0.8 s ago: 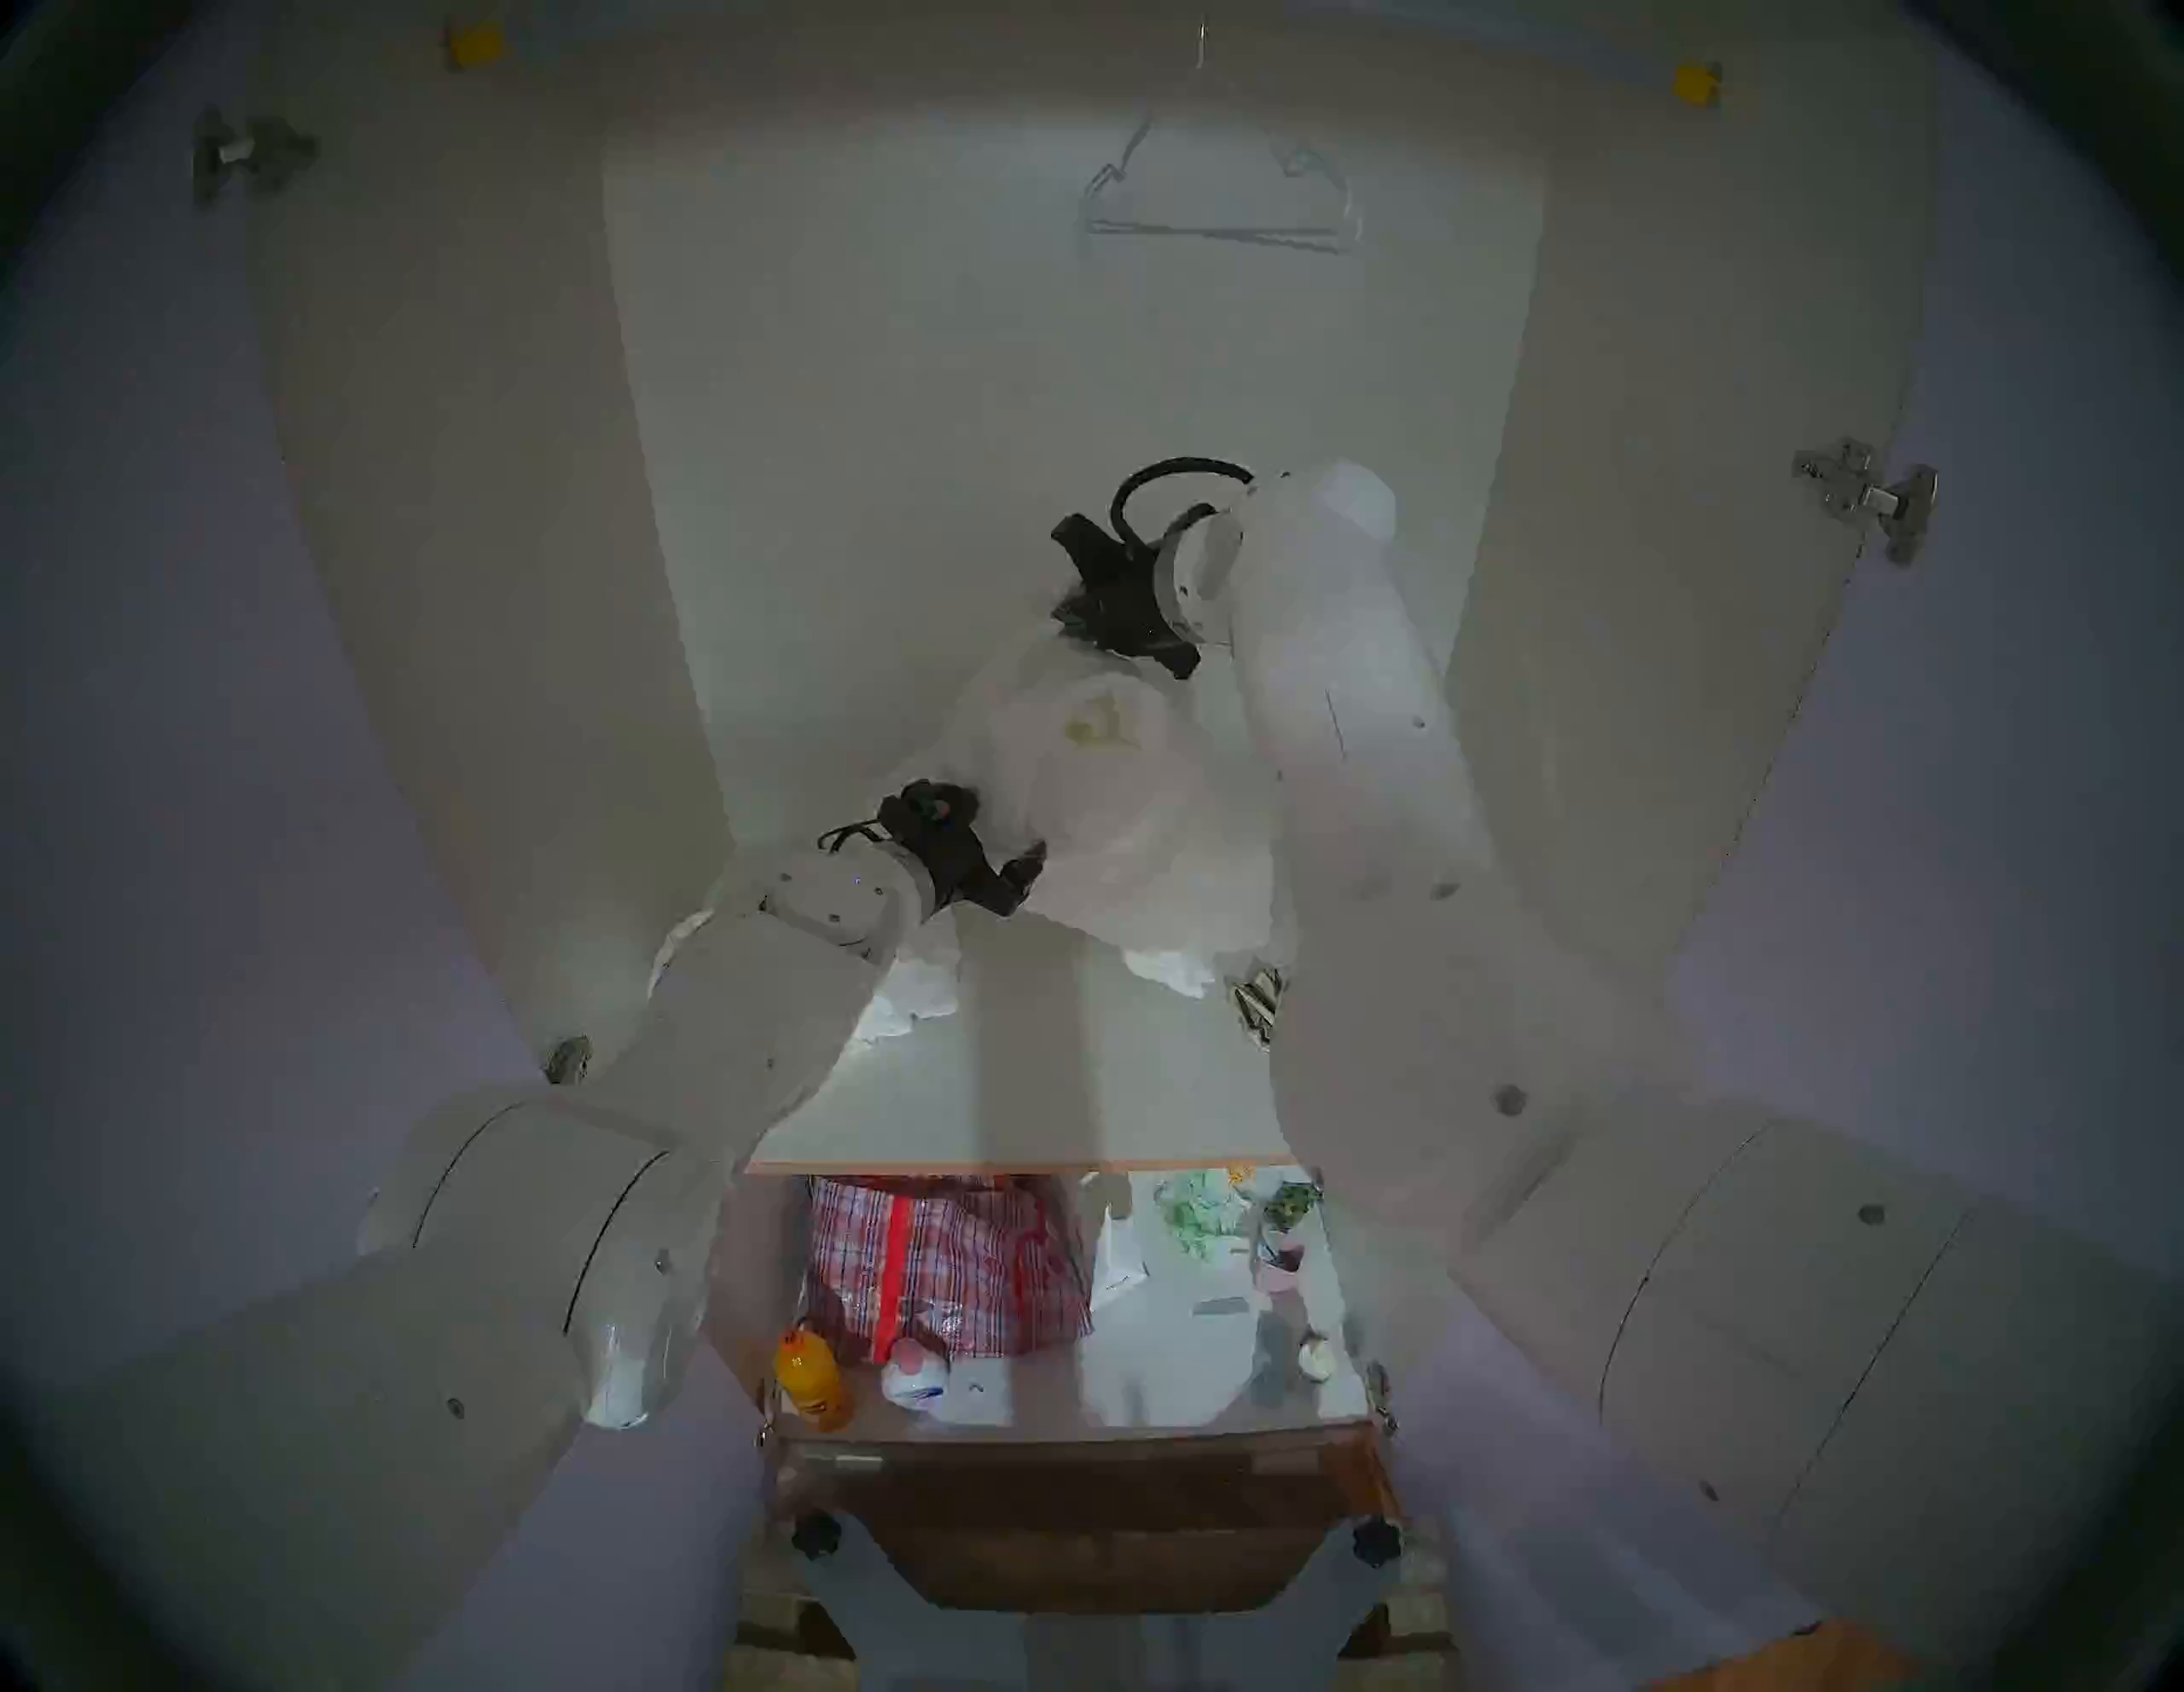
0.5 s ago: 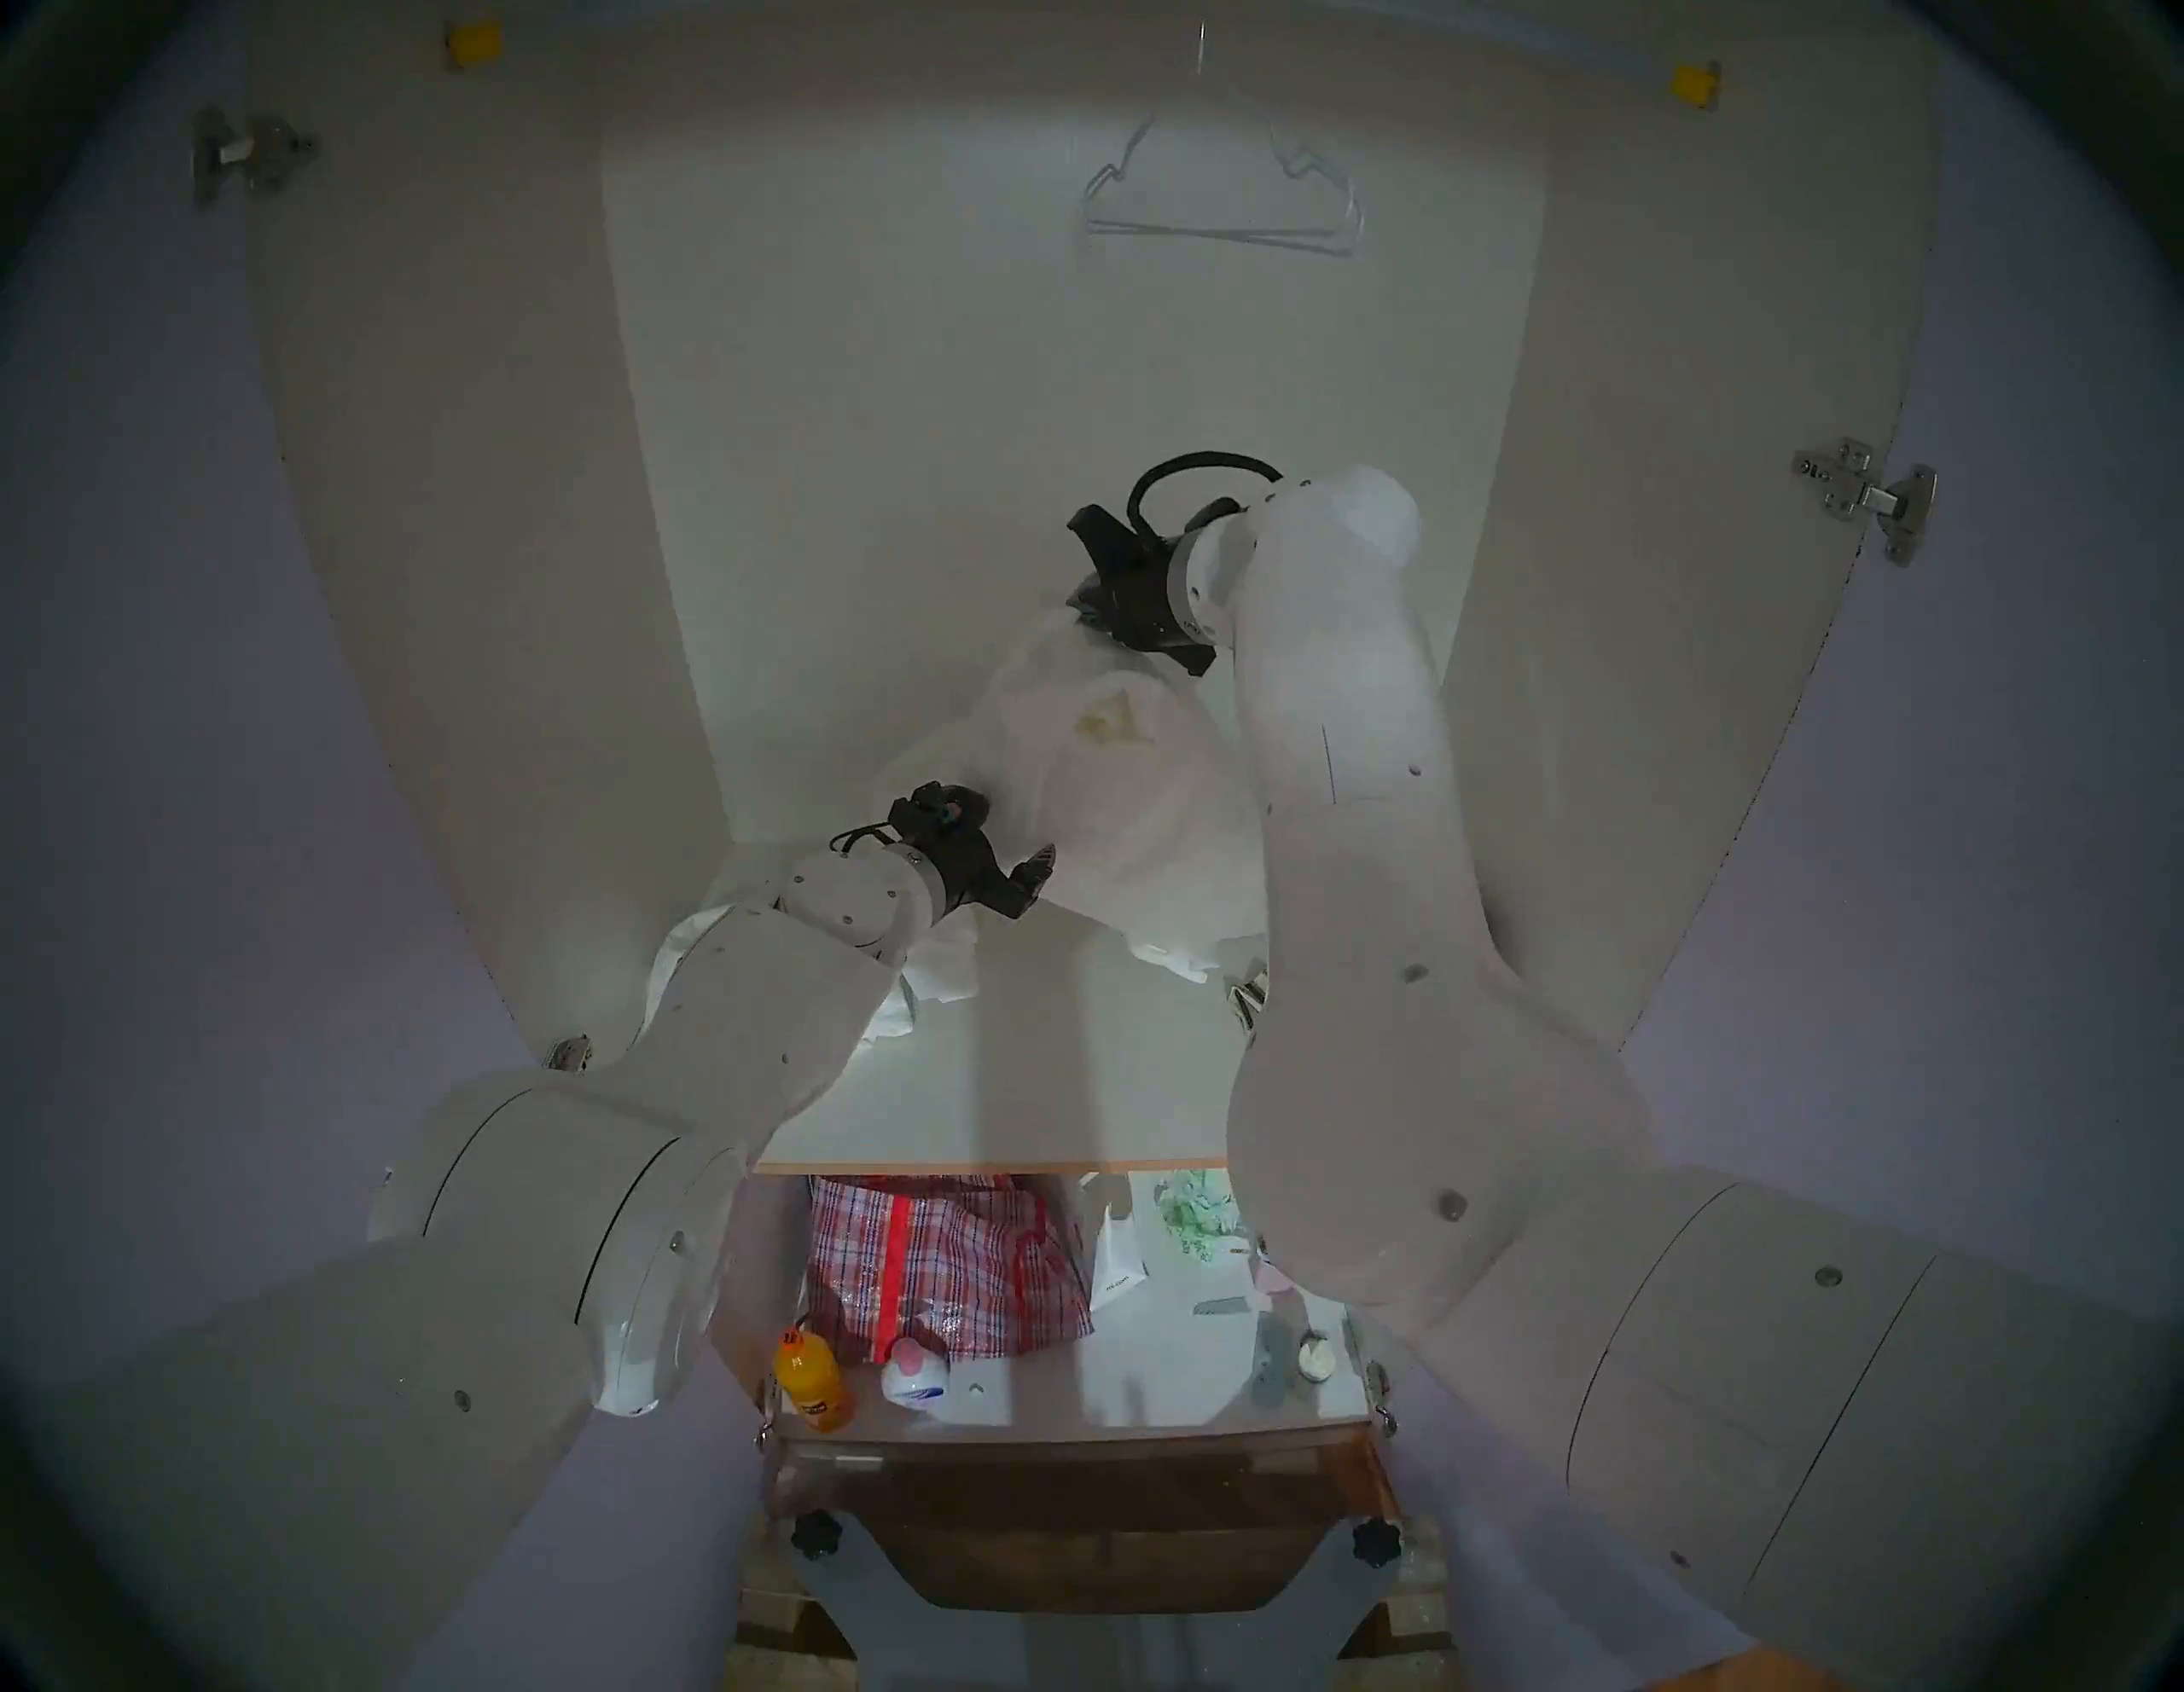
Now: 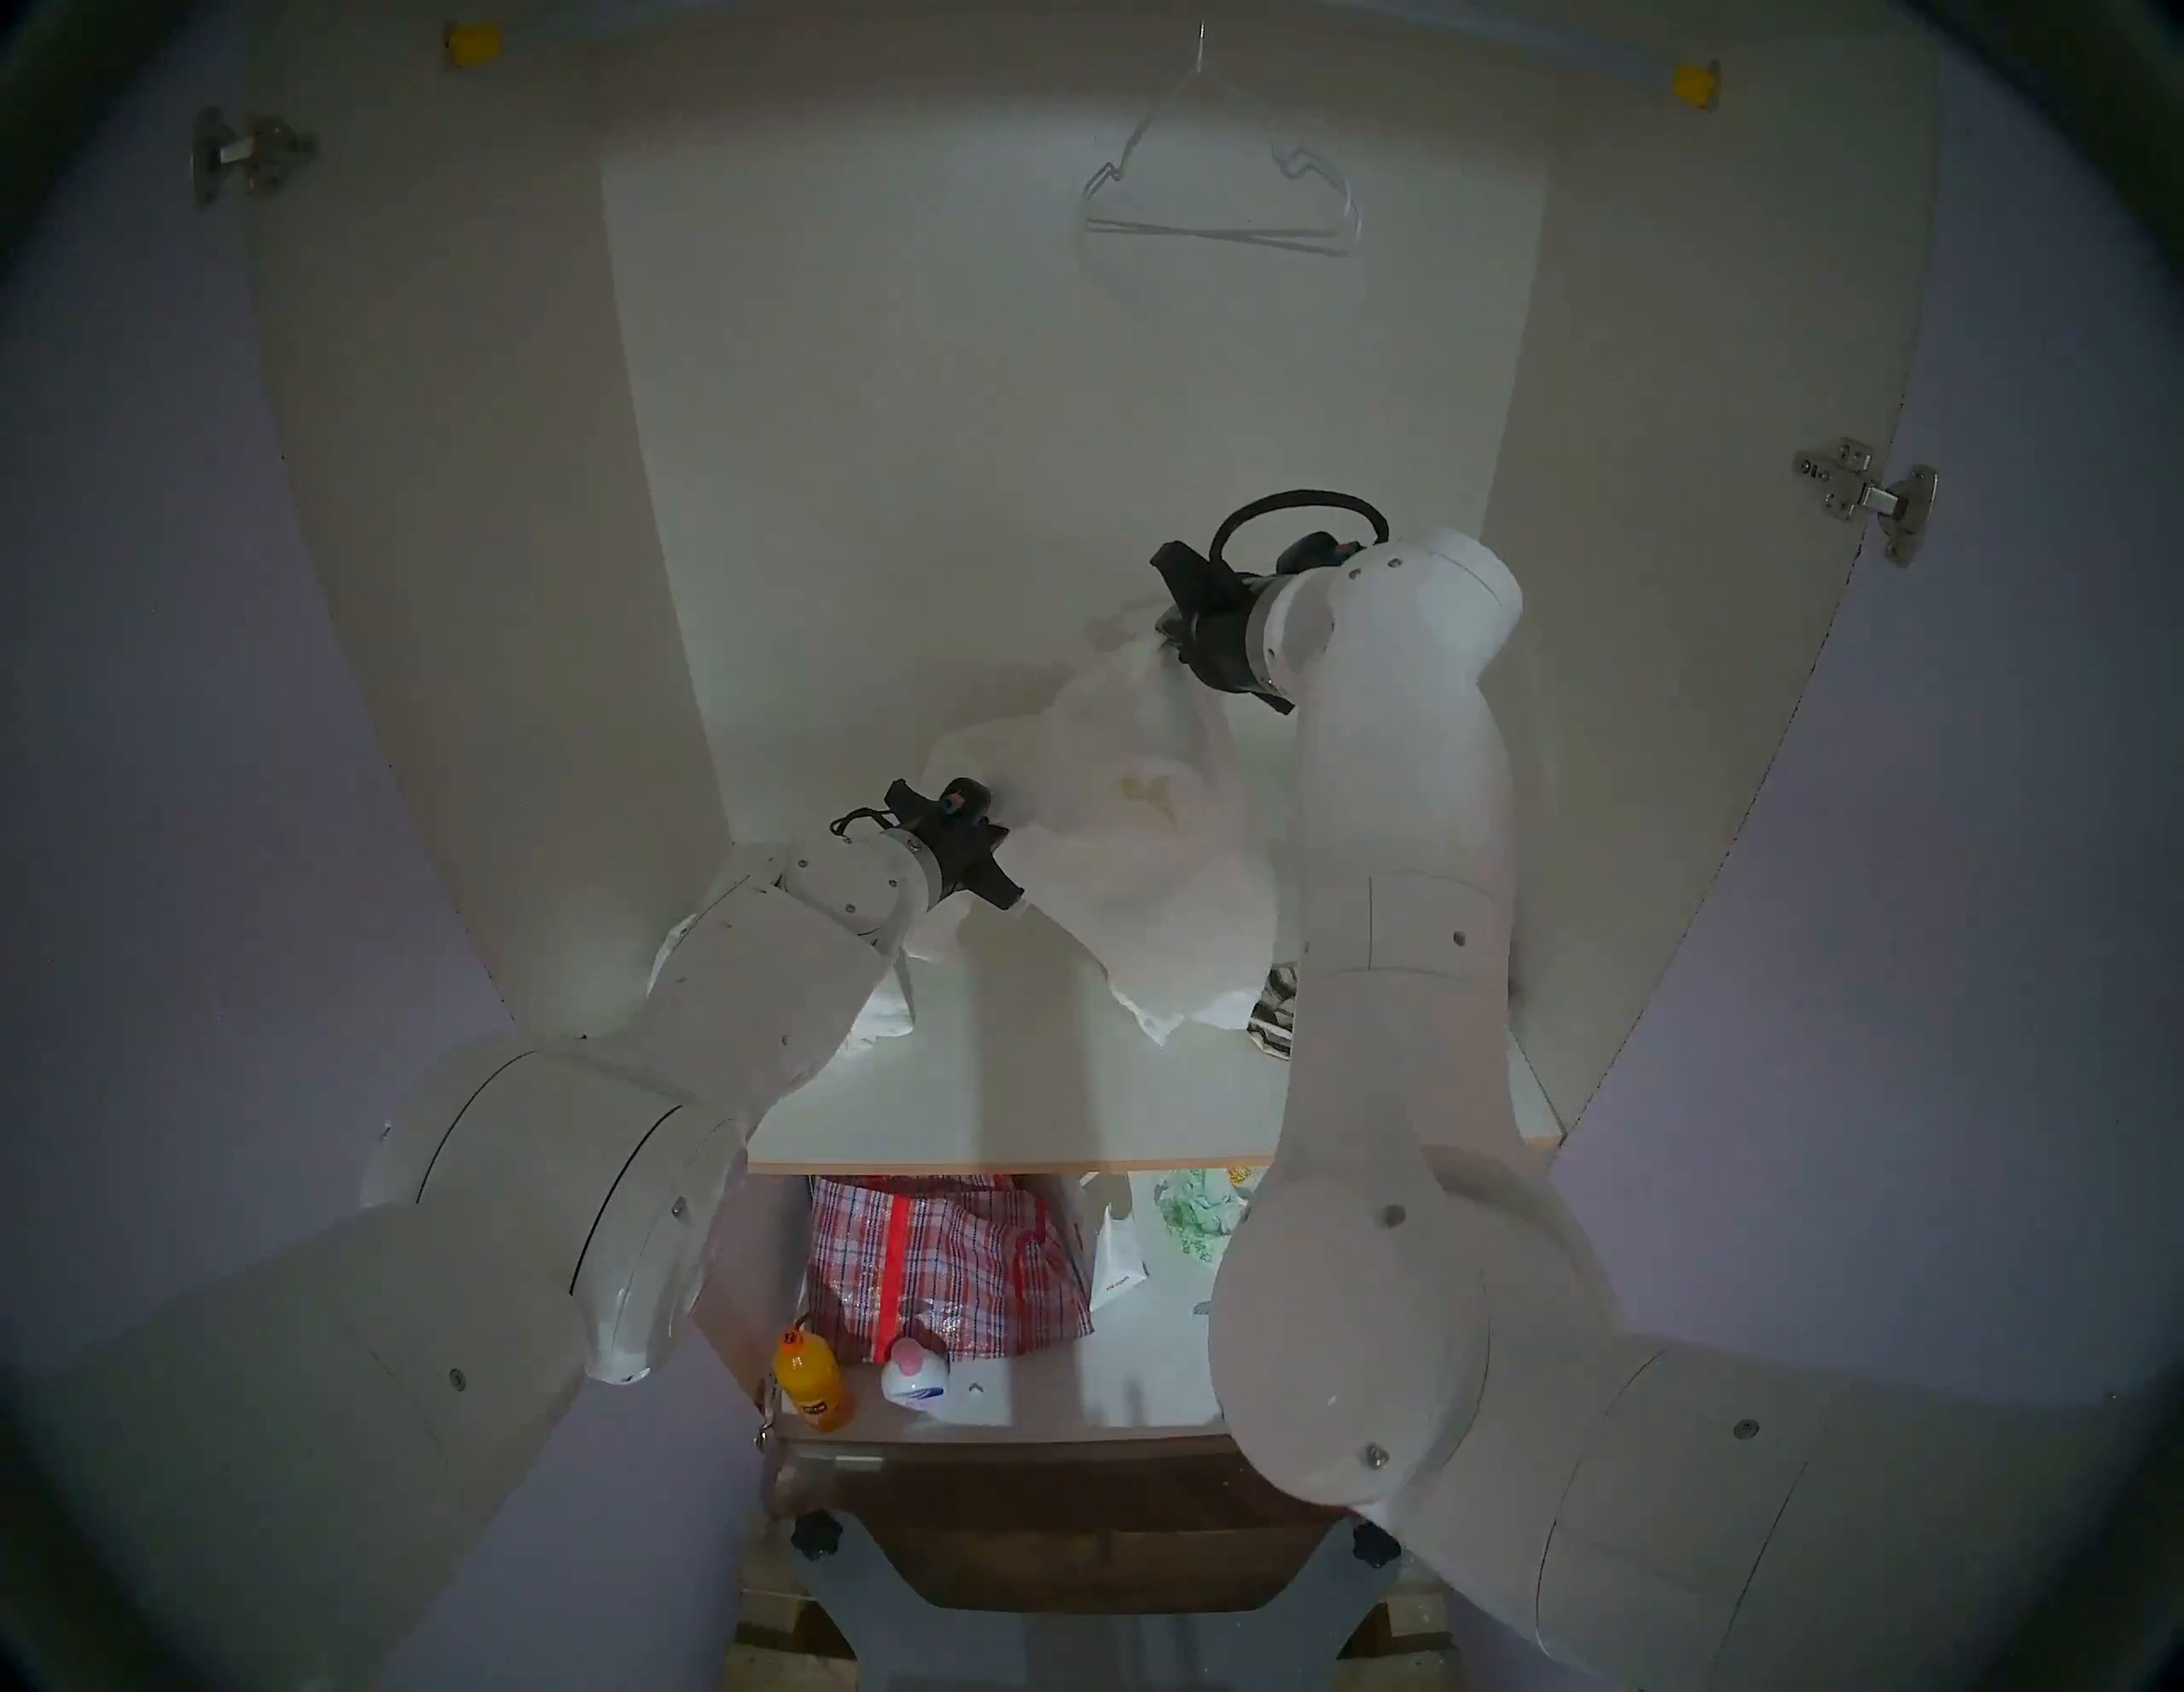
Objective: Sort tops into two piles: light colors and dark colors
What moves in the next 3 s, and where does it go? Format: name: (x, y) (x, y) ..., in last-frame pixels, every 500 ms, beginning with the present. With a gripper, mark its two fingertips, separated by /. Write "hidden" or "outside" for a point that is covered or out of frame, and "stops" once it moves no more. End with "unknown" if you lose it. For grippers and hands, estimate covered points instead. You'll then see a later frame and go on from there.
white top: (1113, 829) (942, 914) (836, 764) (843, 808) (850, 852) (868, 887) (884, 904)
robot's left gripper: (1007, 805)/(1011, 809) (831, 800)/(836, 804) (753, 604)/(759, 608) (741, 766)/(744, 771) (819, 770)/(794, 844) (807, 610)/(826, 693) (720, 619)/(786, 675)
robot's right gripper: (1163, 629)/(1161, 626) (1301, 652)/(1238, 580) (1394, 832)/(1325, 779) (1313, 802)/(1240, 765) (1314, 817)/(1240, 783) (1311, 799)/(1234, 771) (1309, 746)/(1231, 721)

